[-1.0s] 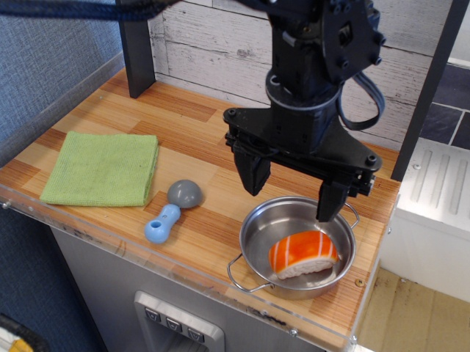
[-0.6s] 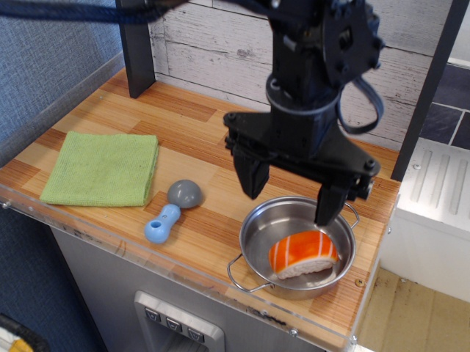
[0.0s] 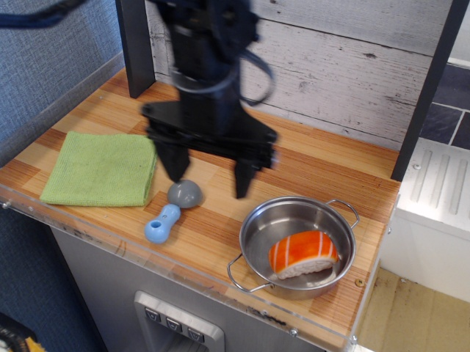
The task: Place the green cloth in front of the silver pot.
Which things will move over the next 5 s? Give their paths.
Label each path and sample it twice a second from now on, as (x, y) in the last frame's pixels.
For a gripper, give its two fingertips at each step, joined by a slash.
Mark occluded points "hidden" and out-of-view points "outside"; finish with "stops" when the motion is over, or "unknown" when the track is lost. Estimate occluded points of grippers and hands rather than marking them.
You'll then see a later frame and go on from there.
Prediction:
green cloth: (103, 169) (103, 169) (103, 169) (103, 169) (103, 169) (110, 166) (117, 163) (162, 144) (239, 137) (309, 157) (339, 177)
black robot gripper: (176, 181)/(241, 197) (109, 164)/(170, 171) (64, 169)/(121, 169) (66, 173)/(121, 174) (68, 185)/(120, 185) (77, 183)/(128, 181) (86, 180)/(137, 178) (132, 158)/(180, 157) (211, 144)/(257, 149) (280, 162)/(328, 172) (308, 188)/(360, 201)

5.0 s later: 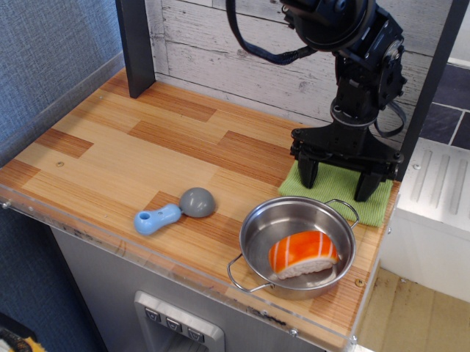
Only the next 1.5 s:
green cloth: (339, 177) (332, 182) stops
black robot gripper: (308, 188)/(360, 201) (301, 188)/(353, 201) (290, 162)/(346, 177) (303, 131)/(365, 144)

